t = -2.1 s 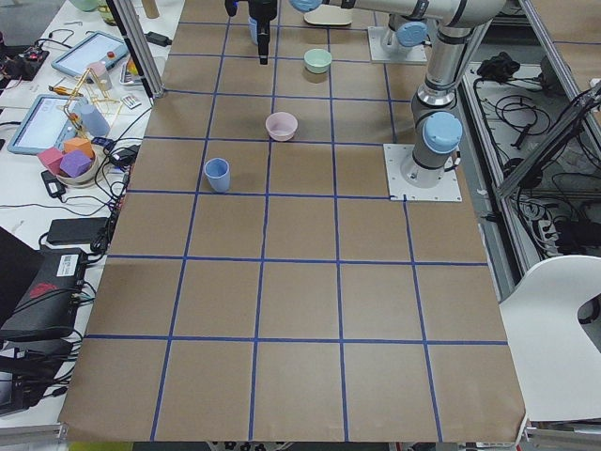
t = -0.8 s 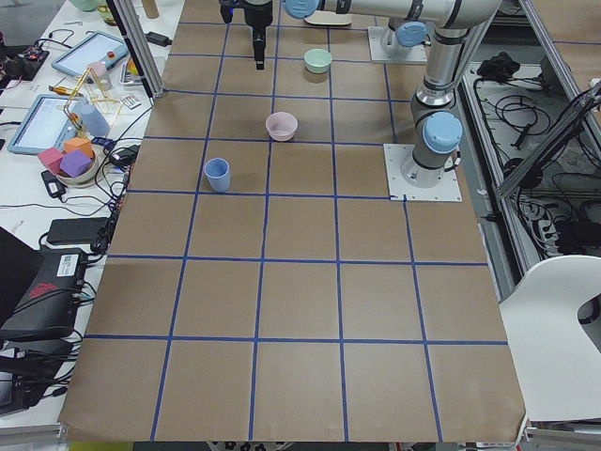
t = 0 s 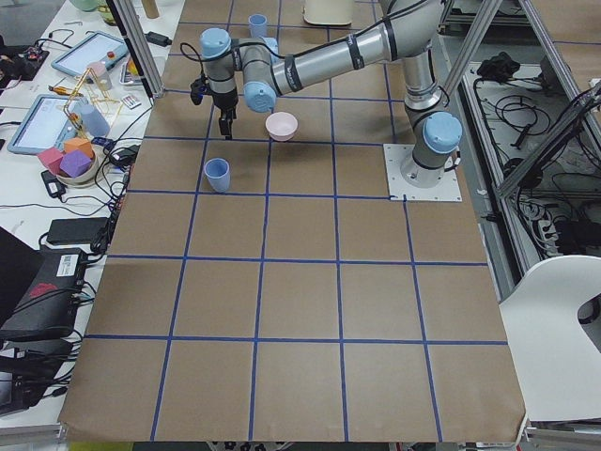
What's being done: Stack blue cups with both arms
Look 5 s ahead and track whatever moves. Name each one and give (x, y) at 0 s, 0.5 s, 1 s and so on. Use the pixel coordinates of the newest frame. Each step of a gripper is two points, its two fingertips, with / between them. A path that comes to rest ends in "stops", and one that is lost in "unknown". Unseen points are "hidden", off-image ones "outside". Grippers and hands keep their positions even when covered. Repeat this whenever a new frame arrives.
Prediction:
blue cup: (217, 175) (217, 175) (218, 176) (220, 175) (218, 156) (216, 136) (235, 100) (240, 91) (242, 87) (243, 84) (248, 84)
robot's left gripper: (231, 137)/(234, 118) (224, 165)/(228, 146) (222, 171)/(225, 155) (223, 164)/(224, 162) (219, 156)/(219, 155) (216, 129)/(216, 128) (235, 92)/(235, 91) (252, 74)/(252, 73) (245, 72)/(245, 71) (244, 76)/(244, 75) (248, 77)/(248, 76)
robot's right gripper: outside (259, 2)/outside (253, 19)/(253, 8) (256, 25)/(255, 14) (259, 30)/(258, 20) (261, 27)/(261, 25) (256, 16)/(256, 15) stops

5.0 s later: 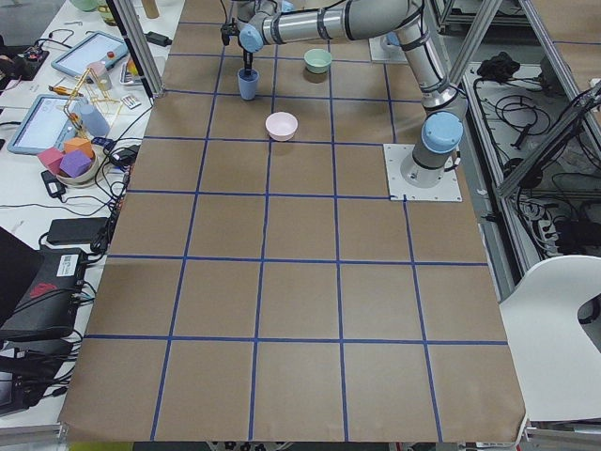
blue cup: hidden hidden hidden hidden hidden (251, 30) (250, 37) (249, 49) (248, 56) (248, 59) (249, 64)
robot's left gripper: (249, 77)/(249, 76) (251, 77)/(251, 76) (253, 76)/(253, 75) (254, 77)/(254, 73) (243, 71)/(243, 56) (233, 64)/(236, 47) (255, 55)/(258, 38) (280, 69)/(282, 52) (273, 71)/(276, 53) stops
robot's right gripper: (254, 14)/(254, 13) (254, 13)/(254, 13) (254, 13)/(254, 13) (254, 13)/(254, 13) (254, 14)/(254, 13) (253, 19)/(253, 19) (256, 37)/(256, 37) (256, 47)/(257, 46) (254, 53)/(254, 52) (254, 55)/(254, 54) (250, 57)/(257, 50)

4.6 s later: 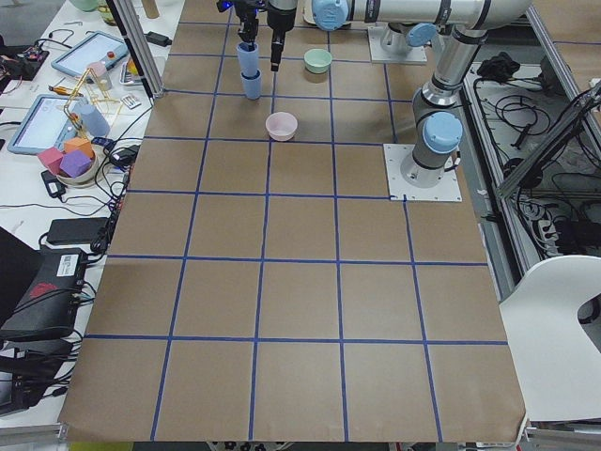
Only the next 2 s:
blue cup: (248, 59) (249, 66) (251, 72) stops
robot's right gripper: (254, 55)/(254, 55) (249, 55)/(257, 47) (251, 29)/(255, 17) (275, 6)/outside outside

